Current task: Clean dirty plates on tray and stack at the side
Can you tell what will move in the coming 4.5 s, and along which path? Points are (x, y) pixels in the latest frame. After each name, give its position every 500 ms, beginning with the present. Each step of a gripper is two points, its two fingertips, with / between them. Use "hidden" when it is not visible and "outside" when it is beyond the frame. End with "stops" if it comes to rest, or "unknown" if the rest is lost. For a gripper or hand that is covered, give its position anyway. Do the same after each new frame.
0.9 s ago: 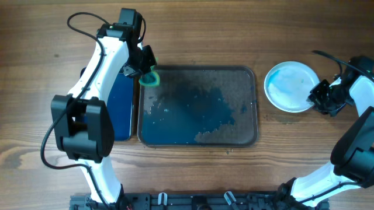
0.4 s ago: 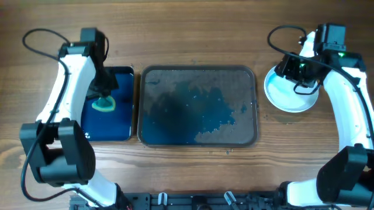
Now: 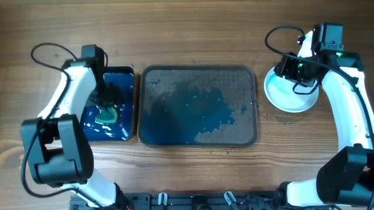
robot's left gripper: (88, 110)/(116, 105) (73, 65)/(106, 58) (73, 65)/(106, 58) (73, 65)/(106, 58) (73, 65)/(106, 58) (73, 65)/(106, 57) (80, 94)/(115, 92) (92, 114)/(122, 110) (92, 114)/(122, 110) unknown
robot's right gripper: (275, 70)/(288, 76) (292, 65)/(327, 70) (287, 70)/(325, 67) (263, 108)/(297, 99) (259, 111)/(291, 104) stops

